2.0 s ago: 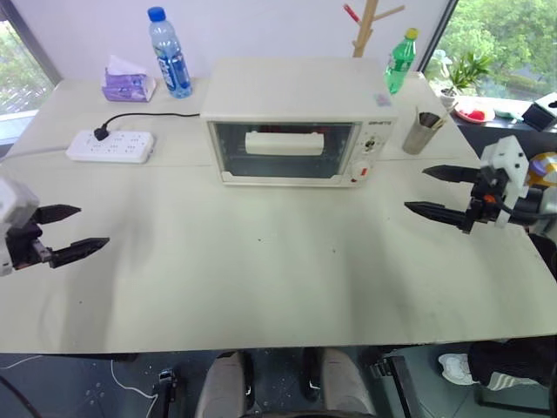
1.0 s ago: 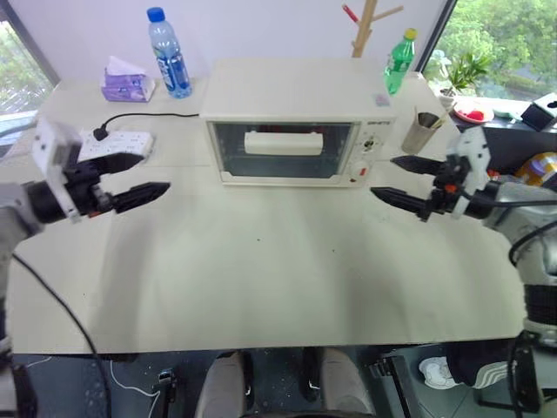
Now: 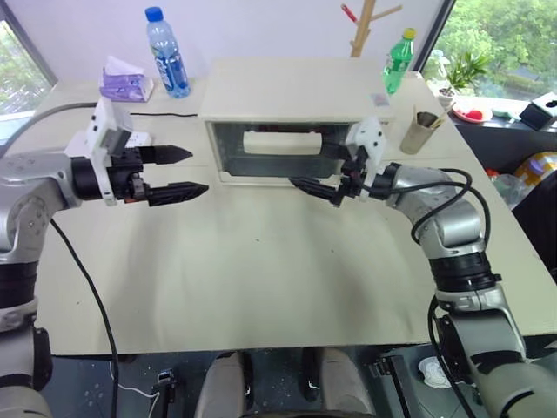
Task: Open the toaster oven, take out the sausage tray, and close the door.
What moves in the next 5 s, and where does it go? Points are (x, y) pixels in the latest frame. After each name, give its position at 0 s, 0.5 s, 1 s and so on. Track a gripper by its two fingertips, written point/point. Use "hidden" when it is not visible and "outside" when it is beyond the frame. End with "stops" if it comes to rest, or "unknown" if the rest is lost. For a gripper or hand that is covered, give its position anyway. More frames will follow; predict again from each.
glass toaster oven door: (283, 151) (283, 163) (283, 173) (283, 164) (284, 168) (284, 183) (284, 197) (285, 211) (285, 214) stops
left gripper: (193, 155)/(210, 187) (201, 131)/(219, 161) (221, 112)/(233, 132) (240, 136)/(244, 141) (242, 144)/(246, 148) (238, 166)/(243, 172) (231, 179)/(238, 190) (225, 193)/(234, 209) (222, 168)/(234, 192) (231, 156)/(242, 184) (232, 154)/(244, 179)
right gripper: (312, 147)/(288, 179) (311, 172)/(282, 201) (309, 189)/(282, 216) (305, 187)/(283, 217) (322, 192)/(301, 224) (353, 196)/(332, 230) (365, 185)/(343, 221) (378, 174)/(355, 212) (334, 174)/(314, 192) (312, 151)/(300, 163) (294, 144)/(292, 154)

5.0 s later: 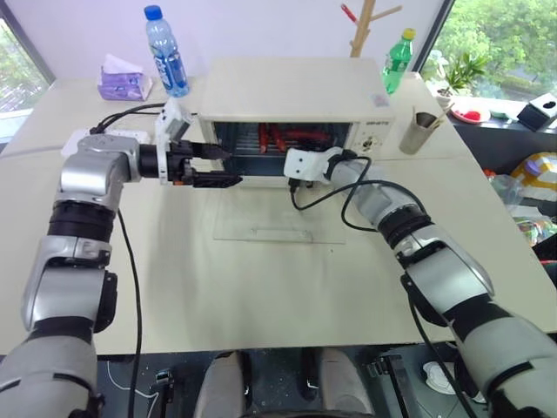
metal baking tray: (283, 139) (280, 135) (282, 147) (282, 165) (288, 192) (283, 203) (260, 218) (261, 215) (250, 228) (217, 241) (162, 251)
red sausage: (264, 138) (263, 133) (264, 146) (264, 165) (269, 193) (262, 208) (241, 224) (244, 220) (236, 236) (209, 249) (160, 264)
red sausage: (278, 137) (277, 133) (278, 146) (281, 164) (285, 189) (278, 198) (256, 211) (259, 209) (251, 225) (225, 239) (174, 249)
red sausage: (308, 136) (305, 135) (308, 148) (311, 166) (315, 178) (305, 177) (281, 185) (284, 181) (285, 215) (257, 233) (206, 233)
left gripper: (232, 154)/(244, 179) (235, 148)/(245, 173) (237, 149)/(248, 173) (238, 149)/(249, 173) (219, 144)/(230, 166) (196, 199)/(202, 207) (225, 228)/(230, 230) (226, 230)/(230, 232) (220, 248)/(224, 249) (197, 263)/(201, 265) (154, 283)/(158, 284)
right gripper: (294, 144)/(292, 154) (295, 143)/(294, 147) (298, 157)/(298, 161) (301, 176)/(303, 180) (308, 200)/(310, 204) (305, 207)/(308, 212) (287, 216)/(289, 219) (289, 214)/(291, 218) (302, 217)/(303, 232) (334, 211)/(327, 246) (364, 206)/(349, 235)

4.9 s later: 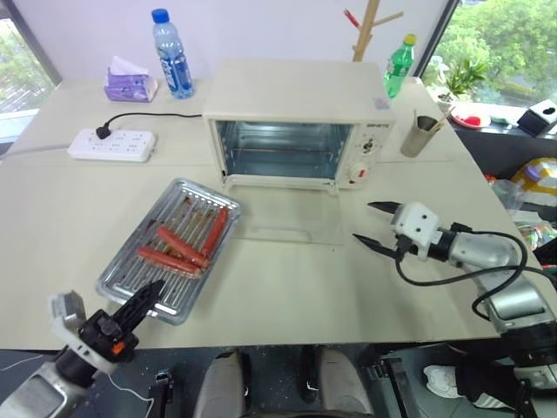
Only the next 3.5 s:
glass toaster oven door: (280, 213) (280, 213) (283, 162) (287, 150) stops
metal baking tray: (171, 249) (129, 258) (116, 262) (157, 269) (222, 256) (275, 249) (284, 251) (287, 252)
red sausage: (168, 261) (129, 274) (118, 277) (153, 278) (209, 263) (255, 254) (265, 253) (268, 253)
red sausage: (183, 247) (141, 256) (130, 258) (170, 266) (227, 257) (272, 253) (282, 253) (285, 253)
red sausage: (214, 233) (172, 235) (160, 237) (210, 255) (269, 261) (311, 268) (316, 269) (315, 257)
left gripper: (161, 280)/(165, 281) (127, 294)/(131, 294) (115, 297)/(119, 298) (142, 298)/(146, 299) (193, 275)/(197, 276) (236, 258)/(240, 260) (248, 254)/(250, 257) (256, 246)/(248, 253)
right gripper: (366, 204)/(352, 233) (353, 215)/(341, 240) (346, 179)/(329, 203) (351, 210)/(344, 242) (368, 230)/(360, 264) (382, 239)/(370, 273) (386, 241)/(371, 273) (386, 242)/(370, 274)

